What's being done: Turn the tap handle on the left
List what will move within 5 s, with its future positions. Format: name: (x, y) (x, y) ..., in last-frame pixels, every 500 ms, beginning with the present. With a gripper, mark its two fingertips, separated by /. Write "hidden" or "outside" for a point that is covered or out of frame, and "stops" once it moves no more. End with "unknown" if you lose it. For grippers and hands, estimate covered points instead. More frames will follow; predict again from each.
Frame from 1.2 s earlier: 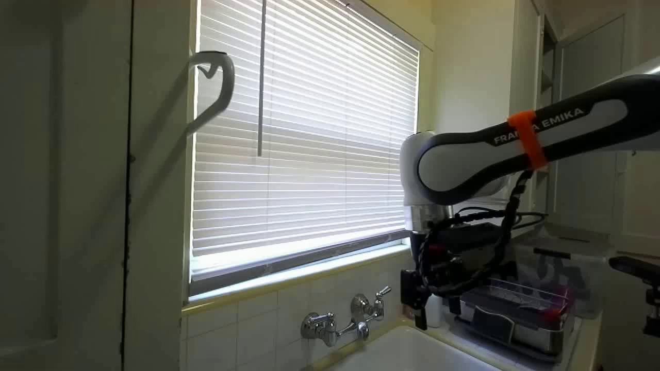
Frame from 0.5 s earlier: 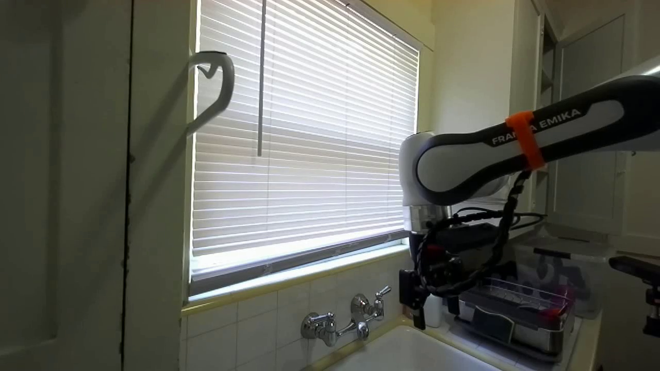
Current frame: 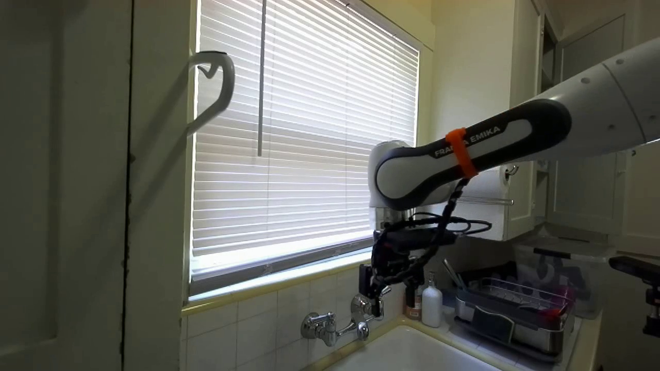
gripper: (410, 306)/(378, 315) (358, 299)/(347, 302) (333, 303)/(333, 303) (327, 300)/(327, 300) (317, 304)/(316, 304) (310, 311)/(310, 312) (316, 317)/(316, 317) (314, 313)/(314, 313) (313, 312)/(313, 312) (310, 317)/(310, 317) (317, 319)/(317, 319)

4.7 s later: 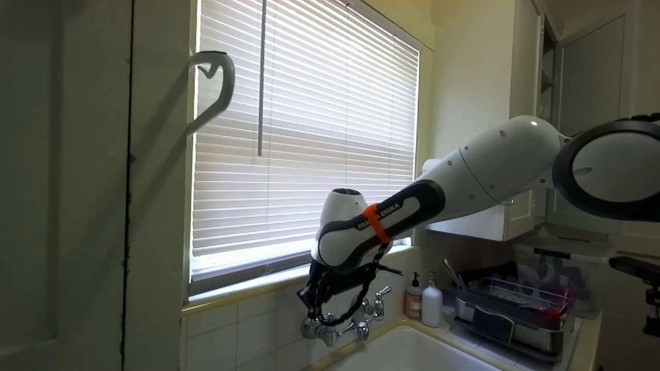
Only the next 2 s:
gripper: (312, 317)/(312, 317) (323, 321)/(323, 322) (327, 324)/(327, 324) (355, 296)/(348, 299) (397, 273)/(376, 278)

